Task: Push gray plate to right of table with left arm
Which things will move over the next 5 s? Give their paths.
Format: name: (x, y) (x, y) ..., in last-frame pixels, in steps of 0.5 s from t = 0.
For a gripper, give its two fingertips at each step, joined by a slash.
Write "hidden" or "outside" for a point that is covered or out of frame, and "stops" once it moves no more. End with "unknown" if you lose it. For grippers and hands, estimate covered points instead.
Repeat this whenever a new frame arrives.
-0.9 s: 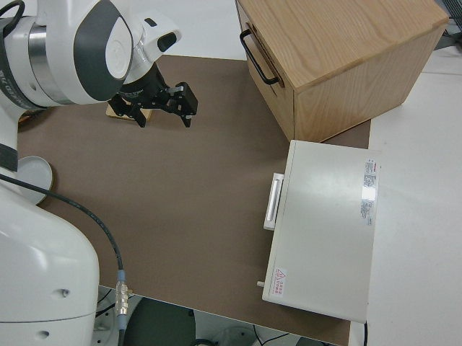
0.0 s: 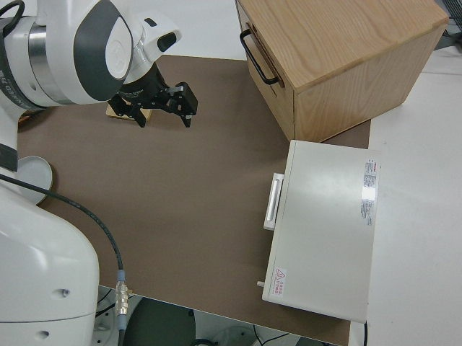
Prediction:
gray plate: (29, 182) (29, 182) (29, 182) (29, 182) (29, 182) (29, 182) (29, 182) (29, 182) (47, 183) (69, 186) (91, 188)
left gripper: outside outside outside outside outside outside outside (12, 184)/(10, 181) (29, 186)/(27, 183) (50, 188)/(49, 186) (71, 191)/(70, 188)

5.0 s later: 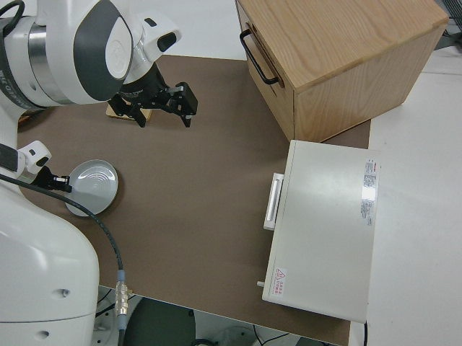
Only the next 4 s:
gray plate: (91, 188) (128, 191) (154, 195) (166, 199) (172, 201) (176, 203) stops
left gripper: (71, 191)/(70, 188) (106, 195)/(105, 192) (130, 201)/(130, 198) (143, 203)/(140, 200) (149, 202)/(141, 202) (154, 201)/(143, 203) outside outside outside

